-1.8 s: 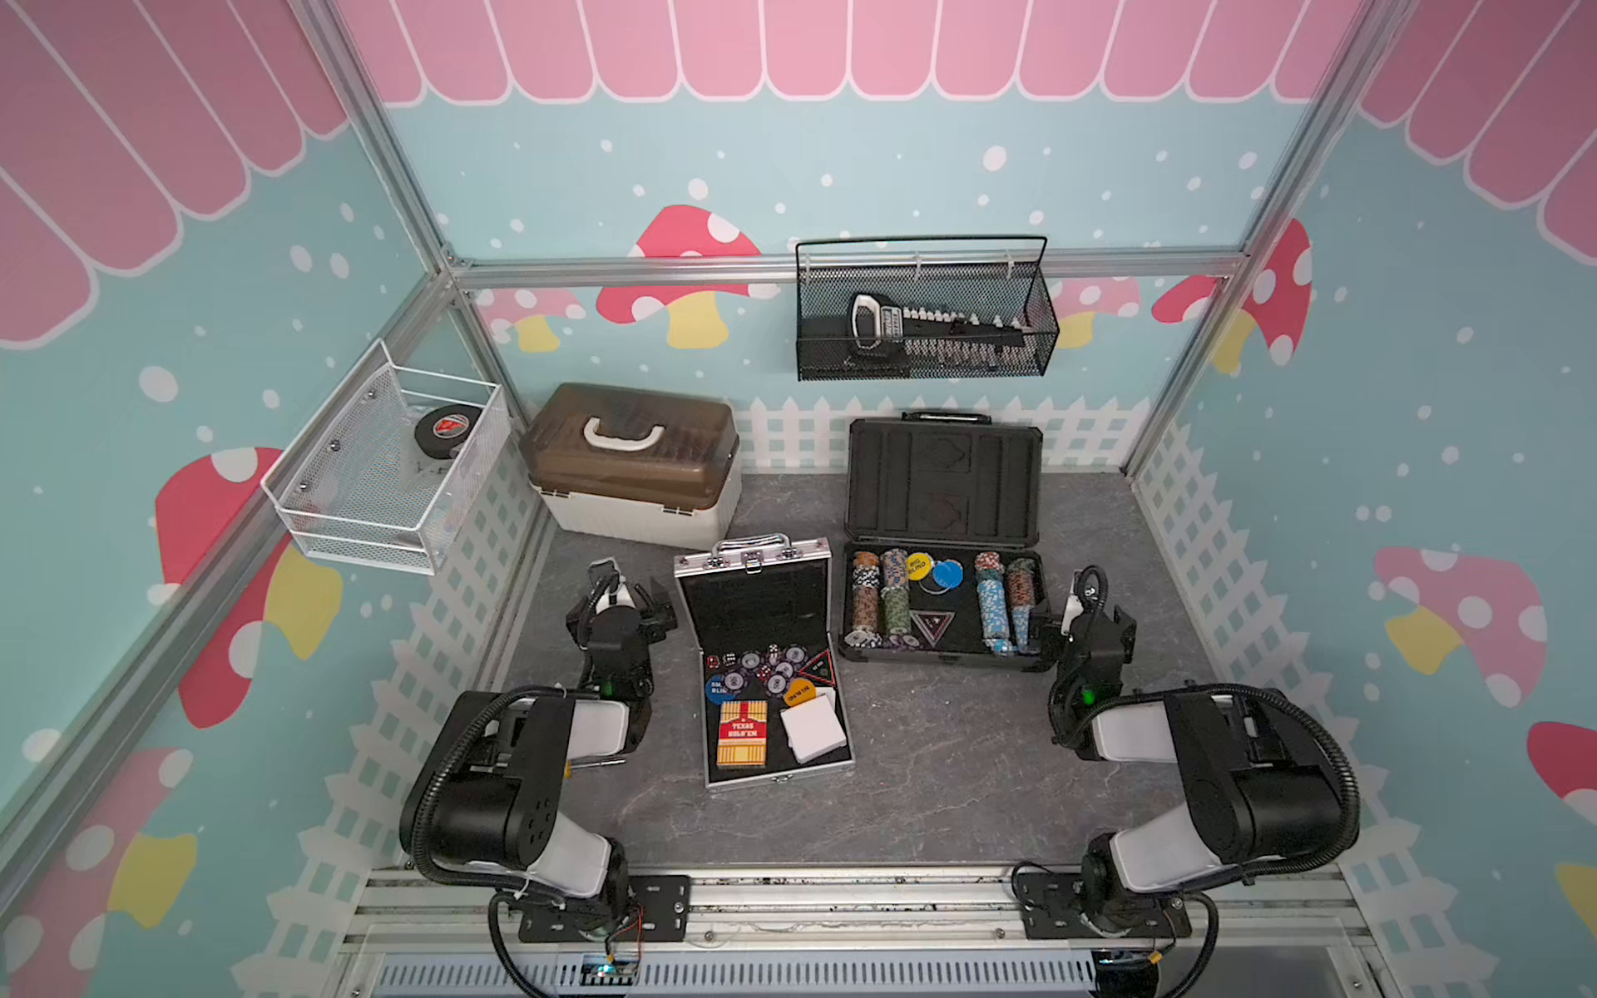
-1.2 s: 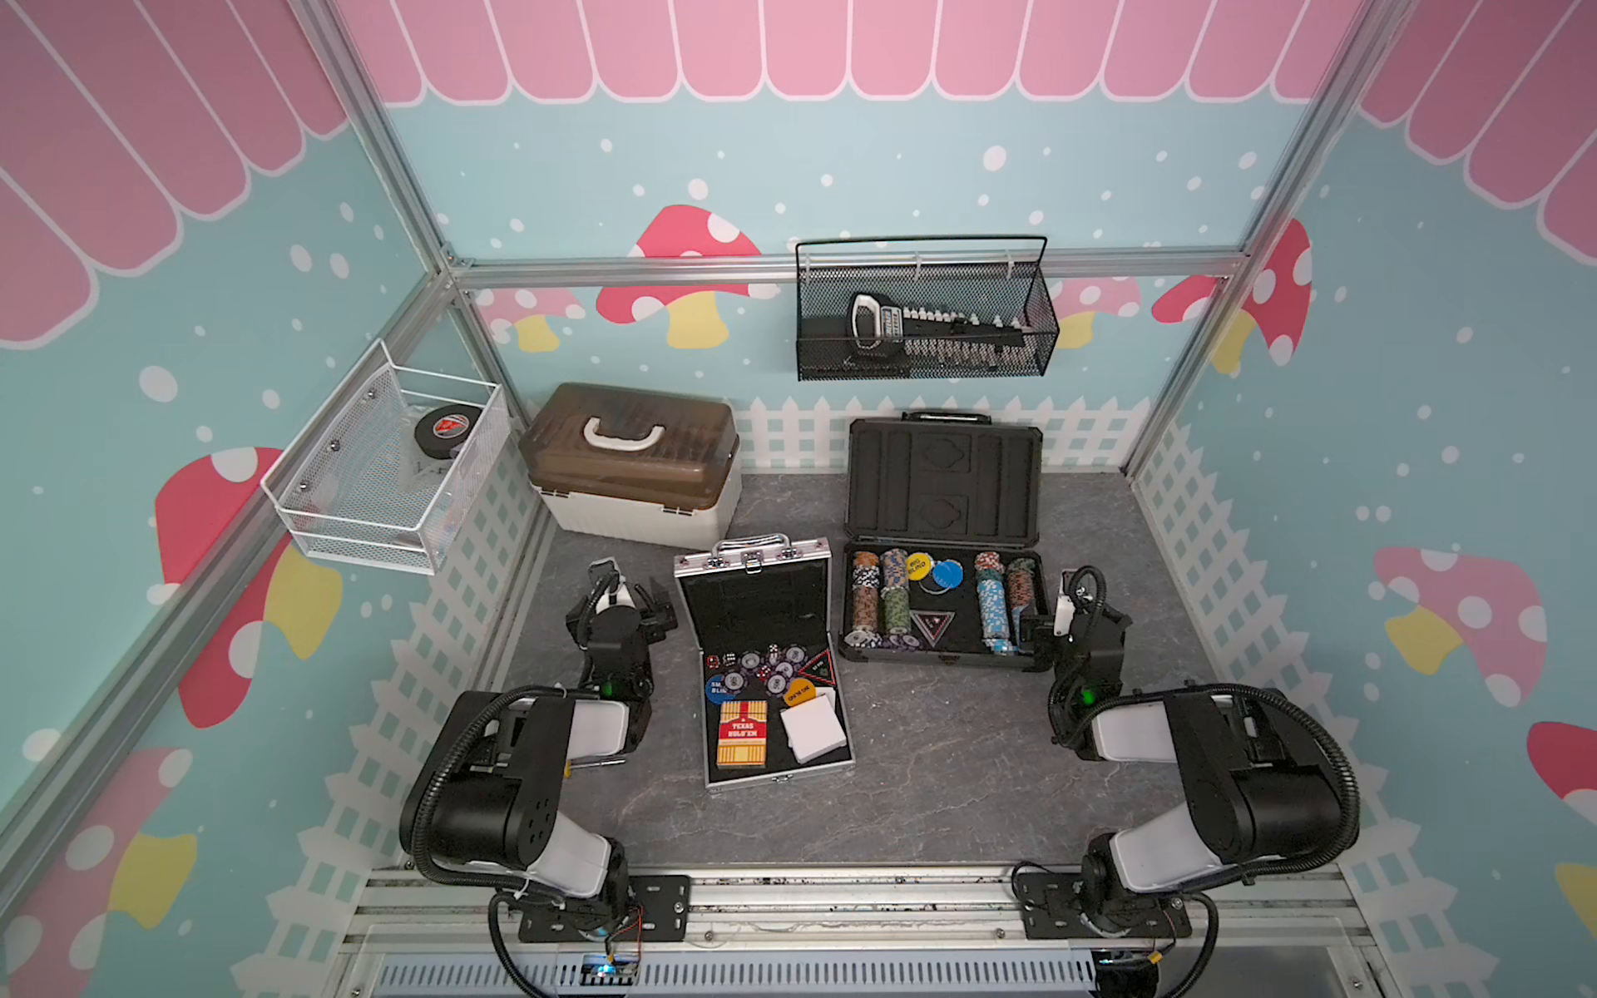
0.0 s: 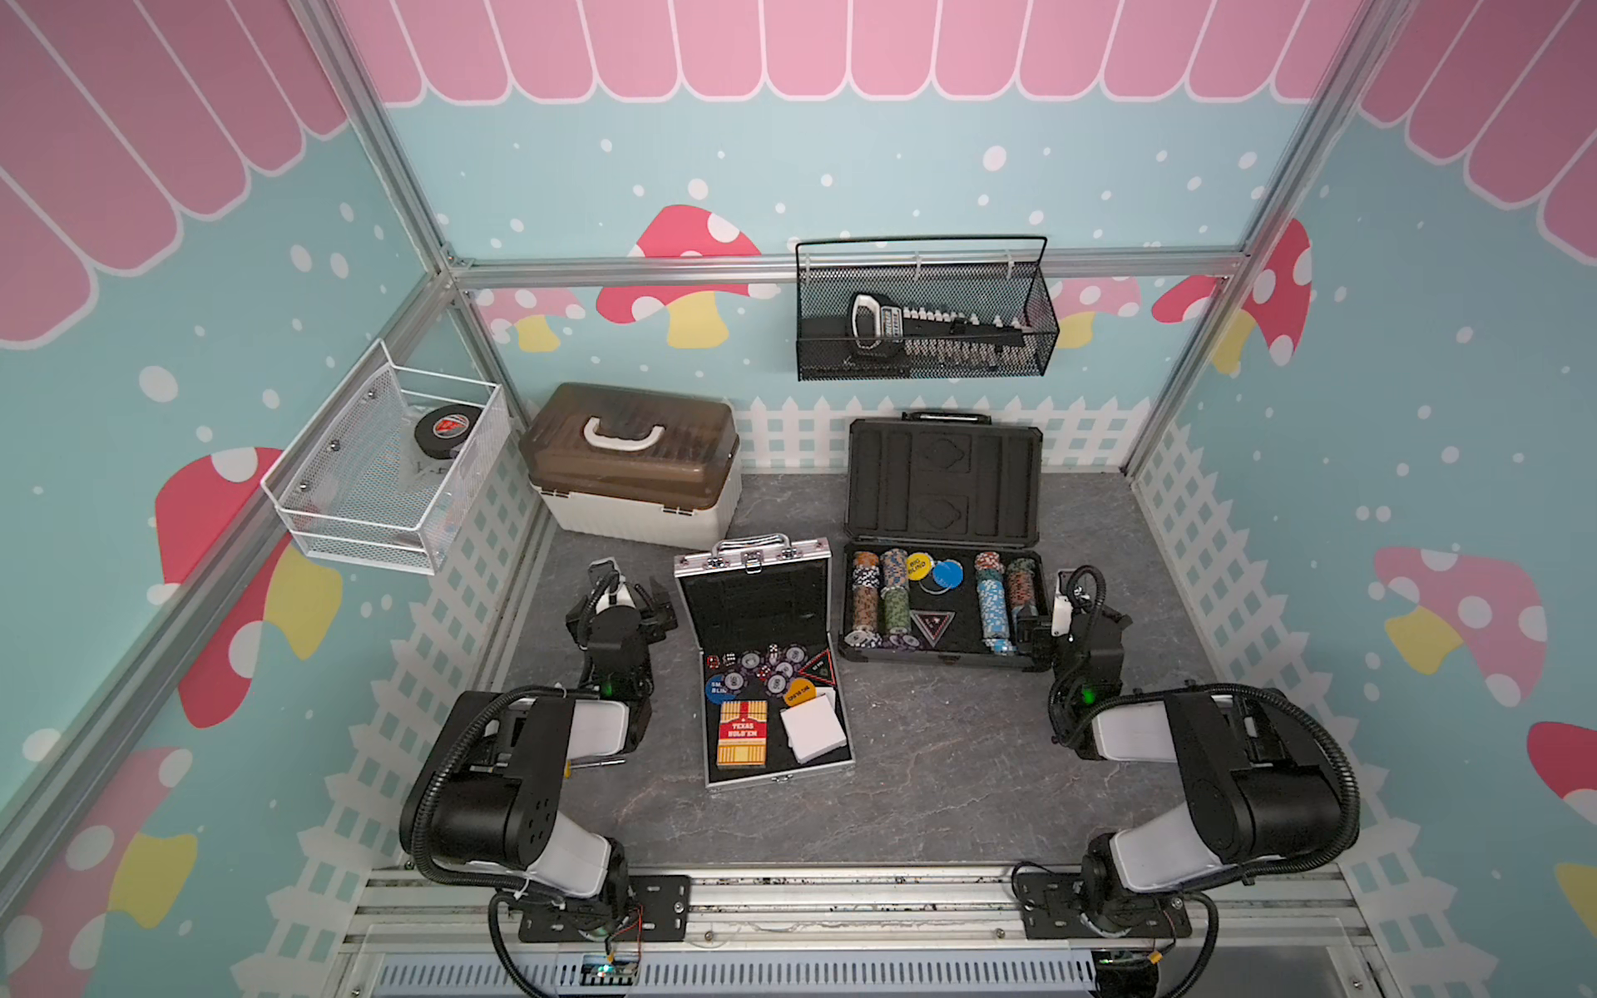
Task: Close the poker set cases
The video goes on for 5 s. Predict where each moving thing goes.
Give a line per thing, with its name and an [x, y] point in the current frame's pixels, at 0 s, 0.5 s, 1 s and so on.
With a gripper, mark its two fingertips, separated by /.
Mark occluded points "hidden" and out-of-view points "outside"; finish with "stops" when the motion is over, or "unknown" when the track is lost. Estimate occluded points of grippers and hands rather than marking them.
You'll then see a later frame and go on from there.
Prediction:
robot's left gripper: [591, 597]/[651, 582] [578, 590]/[639, 571] [589, 624]/[649, 597] [628, 677]/[689, 654] [636, 697]/[698, 673] [642, 709]/[703, 686] [662, 722]/[725, 708] [701, 747]/[766, 753] [727, 761]/[790, 786] stops
robot's right gripper: [1029, 602]/[1090, 608] [1034, 583]/[1091, 588] [1000, 579]/[1050, 577] [902, 565]/[942, 546] [835, 579]/[863, 555] [818, 566]/[836, 551] [815, 560]/[824, 552] stops

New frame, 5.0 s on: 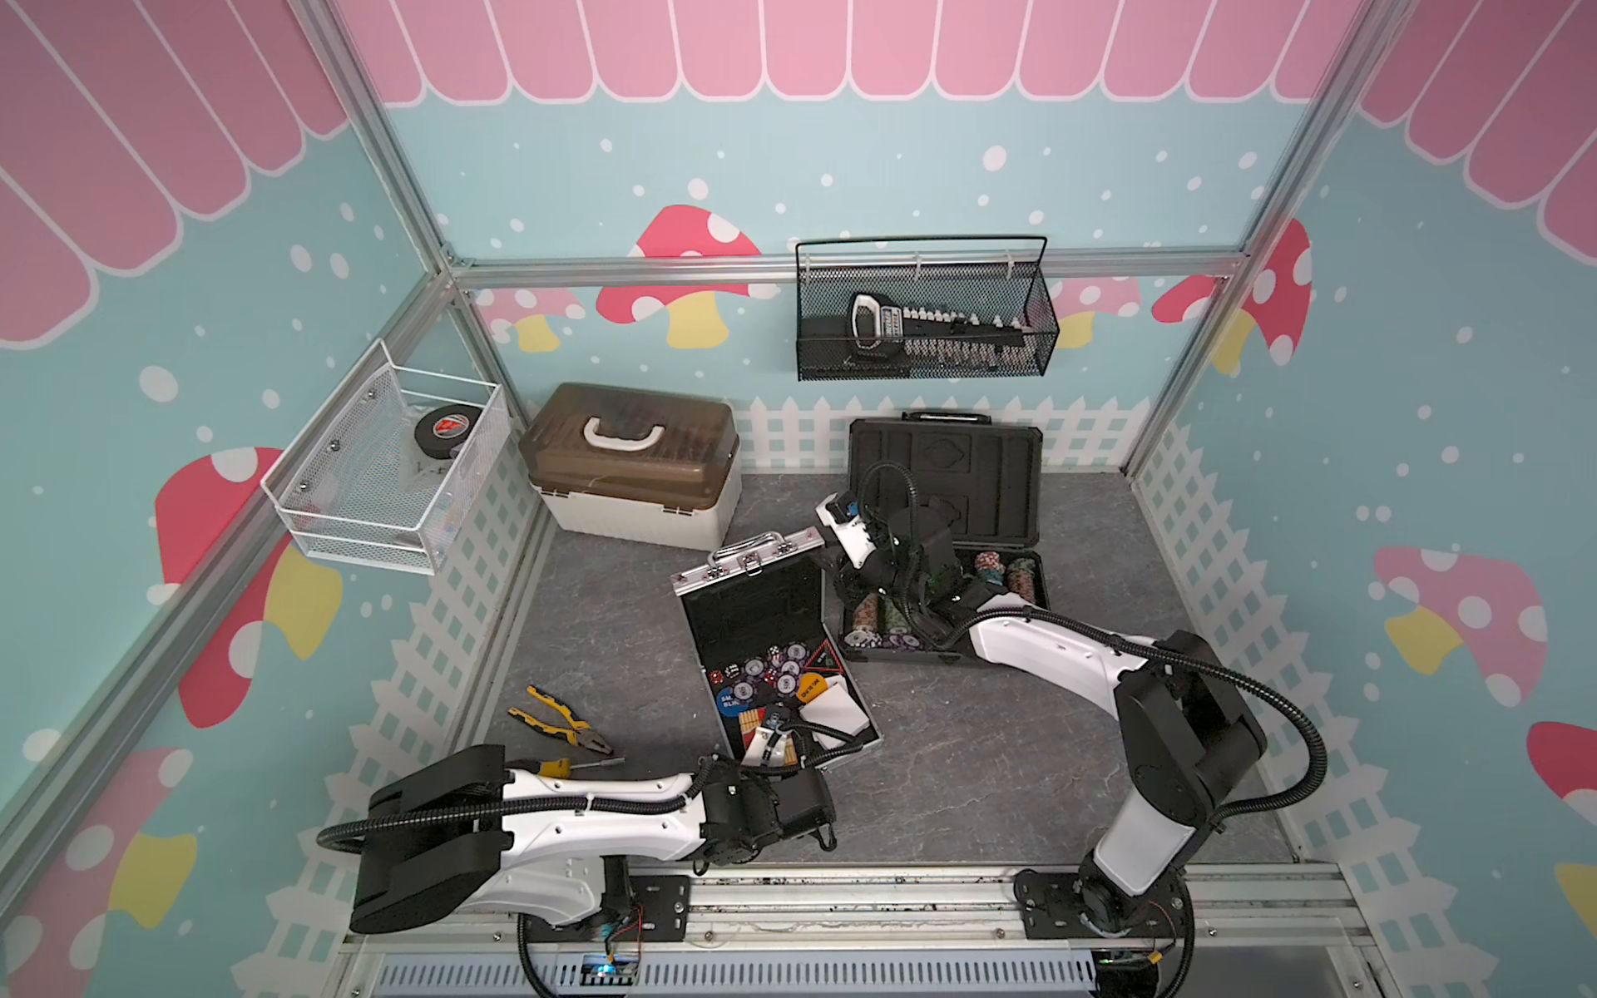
small silver poker case: [771, 656] [769, 654] [767, 652] [766, 649] [766, 649] [762, 637] [754, 617] [751, 609] [751, 610] [749, 618] [745, 630]
robot's left gripper: [732, 766]/[795, 786] [694, 741]/[759, 737] [680, 720]/[745, 710] [723, 723]/[787, 735] [756, 734]/[817, 755] [731, 734]/[793, 746] [691, 724]/[754, 725] [688, 713]/[751, 712] [683, 706]/[748, 700] [708, 657]/[775, 658] [718, 637]/[786, 637]
robot's right gripper: [812, 553]/[816, 549] [812, 548]/[815, 546] [803, 545]/[804, 544] [802, 545]/[804, 544] [802, 545]/[804, 544] [804, 544]/[805, 543] [802, 536]/[804, 536] [794, 529]/[795, 528] [797, 532]/[798, 531] [805, 544]/[806, 543] [829, 609]/[829, 609]

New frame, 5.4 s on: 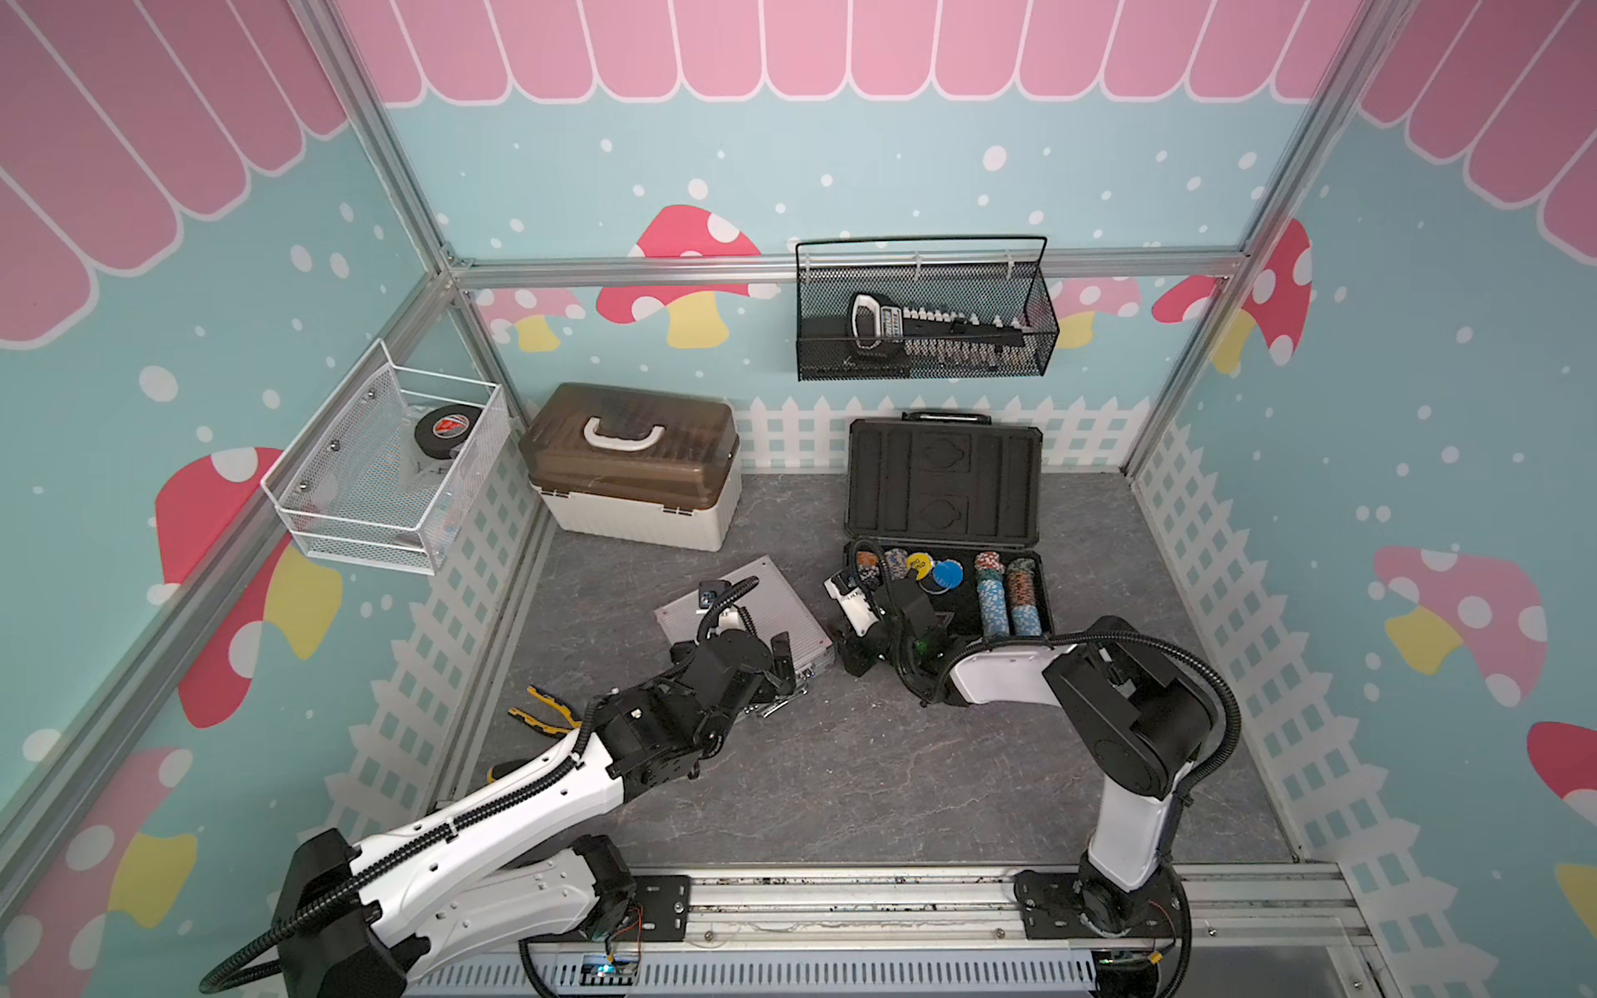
robot's left gripper: [717, 640]/[784, 638] [695, 653]/[758, 639] [693, 653]/[752, 633] [688, 648]/[745, 628] [680, 647]/[739, 627] stops
robot's right gripper: [831, 630]/[831, 630] [846, 644]/[848, 643] [835, 622]/[837, 621] [820, 633]/[822, 632] [837, 660]/[841, 657] [806, 686]/[812, 682] [788, 707]/[794, 703] [778, 706]/[787, 700] [776, 703]/[781, 700] [778, 695]/[778, 695] [770, 694]/[782, 686]

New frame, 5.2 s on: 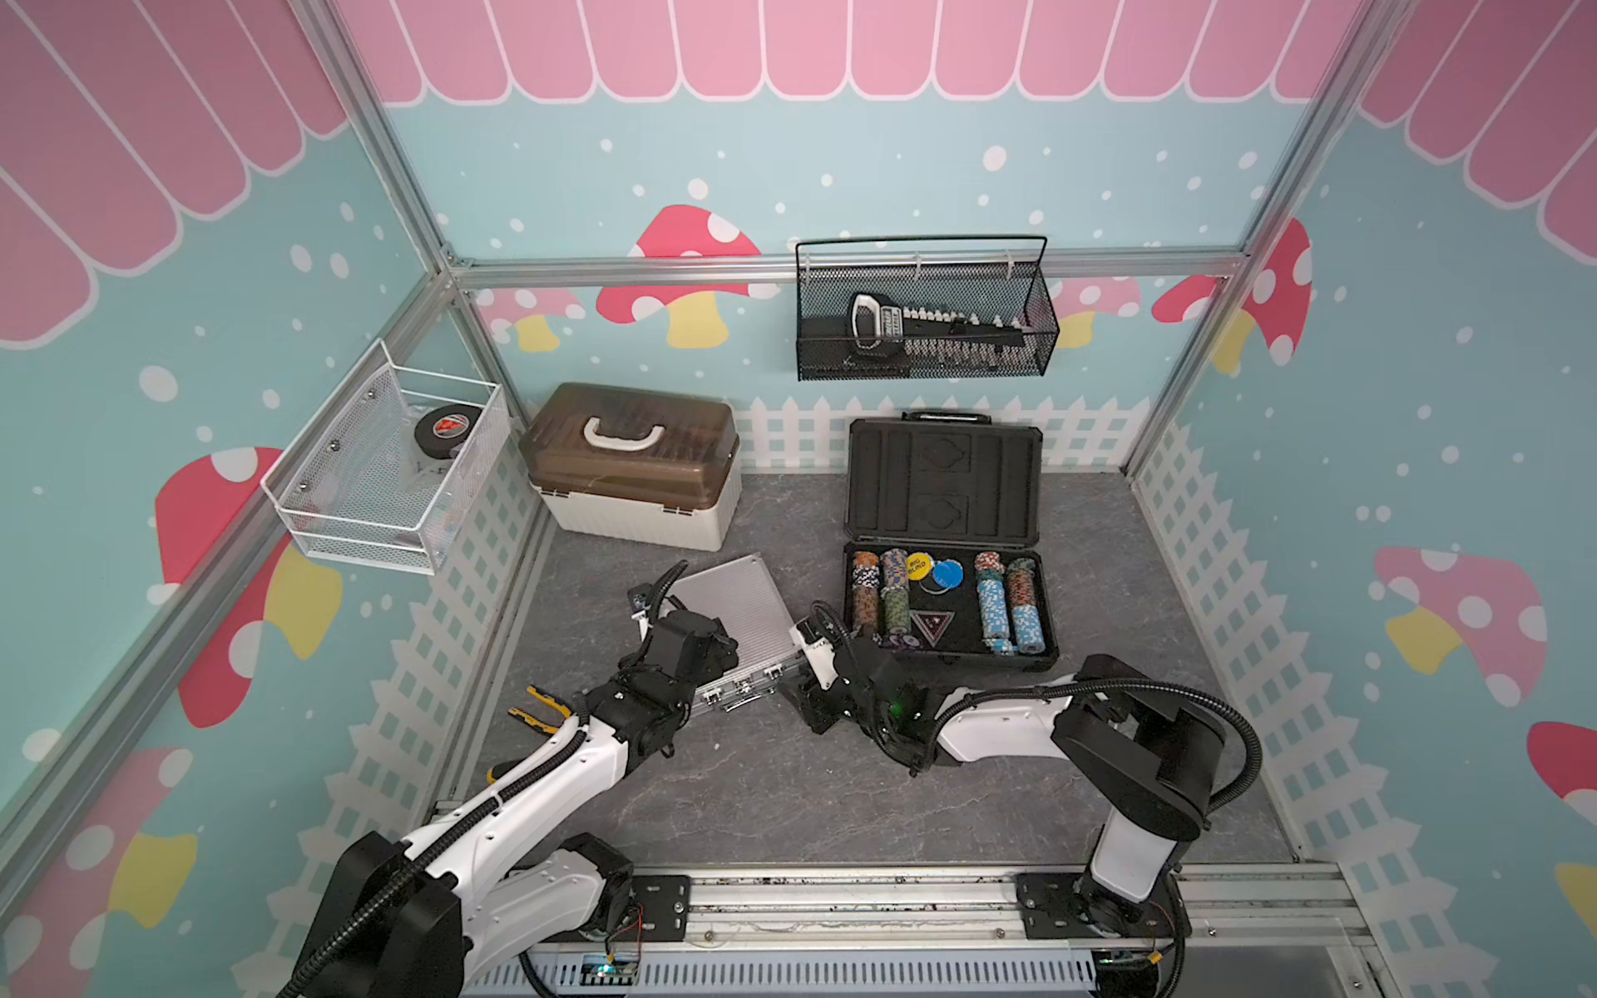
robot's right gripper: [781, 685]/[799, 675] [784, 673]/[812, 656] [765, 661]/[791, 643] [751, 664]/[777, 644] [742, 666]/[765, 647] [739, 670]/[762, 651] [779, 674]/[808, 653] [781, 691]/[808, 670] [764, 680]/[788, 658] [778, 668]/[807, 645] [778, 663]/[805, 642]

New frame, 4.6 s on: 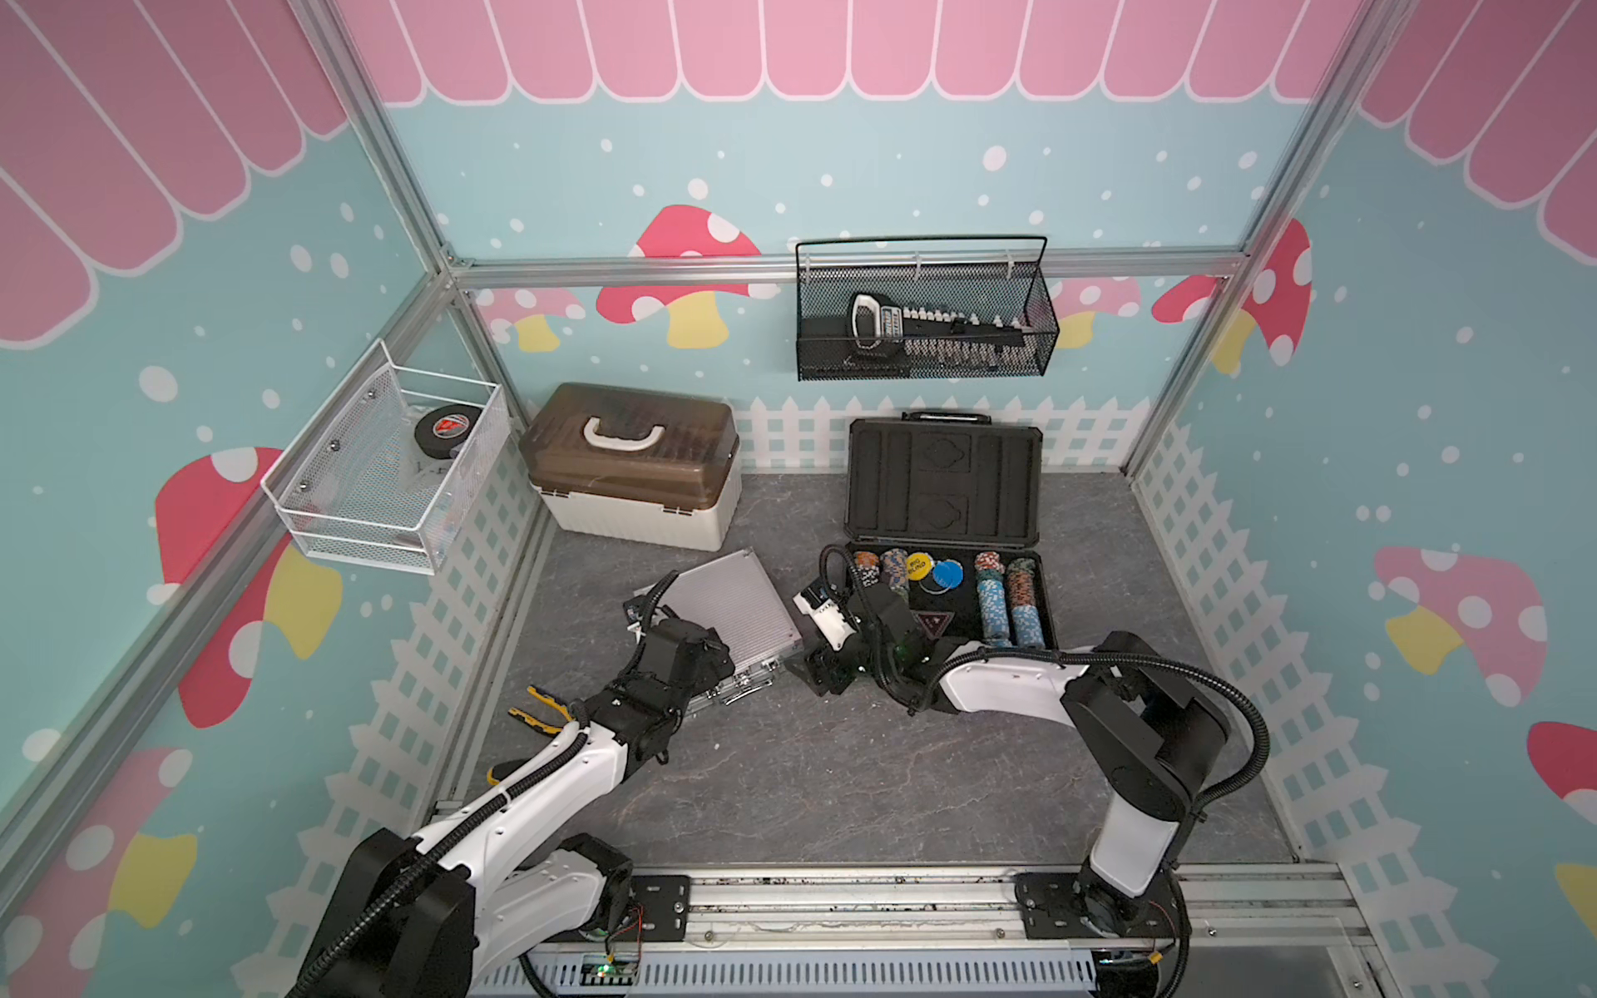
robot's right gripper: [786, 662]/[815, 640] [776, 665]/[802, 645] [771, 664]/[797, 643] [769, 665]/[793, 645] [769, 662]/[793, 643] [767, 661]/[791, 642] [766, 658]/[790, 639] [767, 669]/[791, 649] [775, 682]/[801, 657] [783, 674]/[805, 640] [761, 688]/[775, 644]

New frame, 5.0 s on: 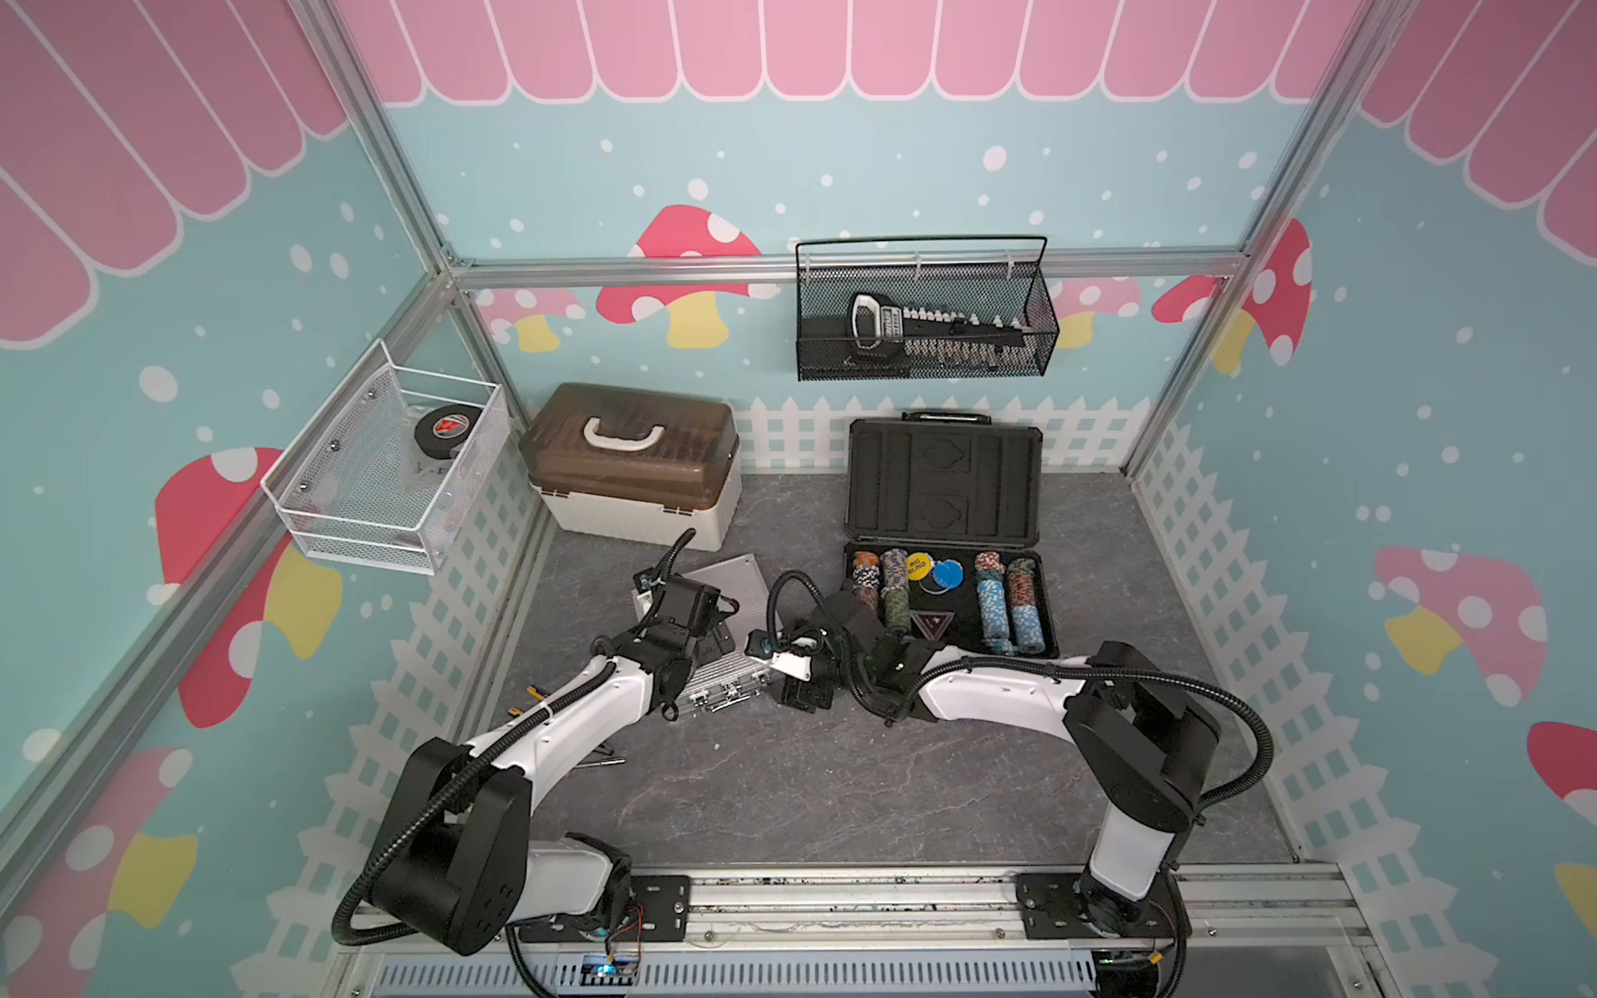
robot's right gripper: [763, 687]/[778, 644] [740, 700]/[750, 655] [725, 699]/[737, 655] [730, 691]/[745, 649] [732, 684]/[741, 654] [728, 678]/[732, 658] [717, 672]/[718, 665] [716, 671]/[717, 666] [726, 682]/[729, 657] [738, 664]/[742, 643] [737, 664]/[741, 641]

